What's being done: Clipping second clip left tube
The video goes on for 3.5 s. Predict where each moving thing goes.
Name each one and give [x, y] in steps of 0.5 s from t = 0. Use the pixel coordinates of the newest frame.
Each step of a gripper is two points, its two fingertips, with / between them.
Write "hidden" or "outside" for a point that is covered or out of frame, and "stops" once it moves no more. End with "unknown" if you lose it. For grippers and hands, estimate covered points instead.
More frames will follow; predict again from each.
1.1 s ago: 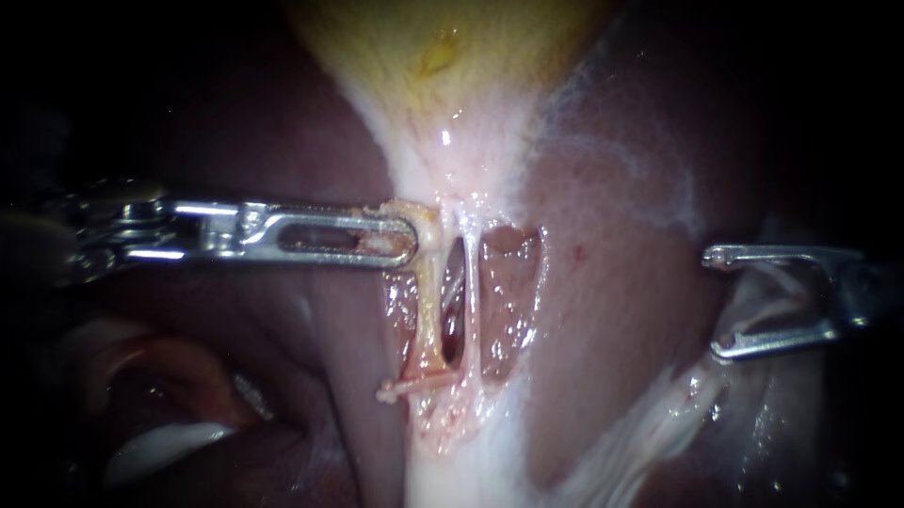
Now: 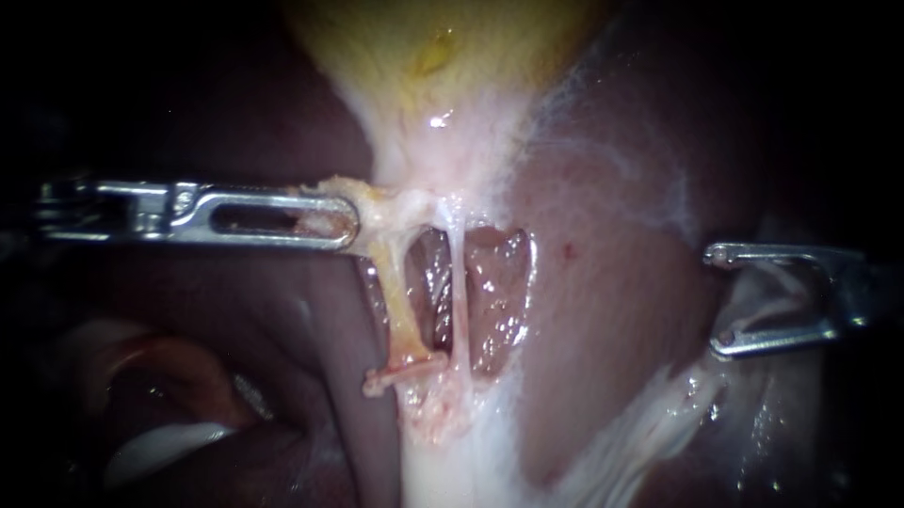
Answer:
white surgical clip: [756, 298] [747, 301] [646, 331] [535, 349] [493, 351] [452, 354] [413, 358] [393, 365]
right gripper: [706, 254]/[712, 344] [695, 258]/[699, 350] [591, 292]/[591, 381] [484, 312]/[477, 395] [453, 316]/[434, 395] [421, 320]/[391, 394] [386, 327]/[353, 396] [350, 341]/[343, 406]

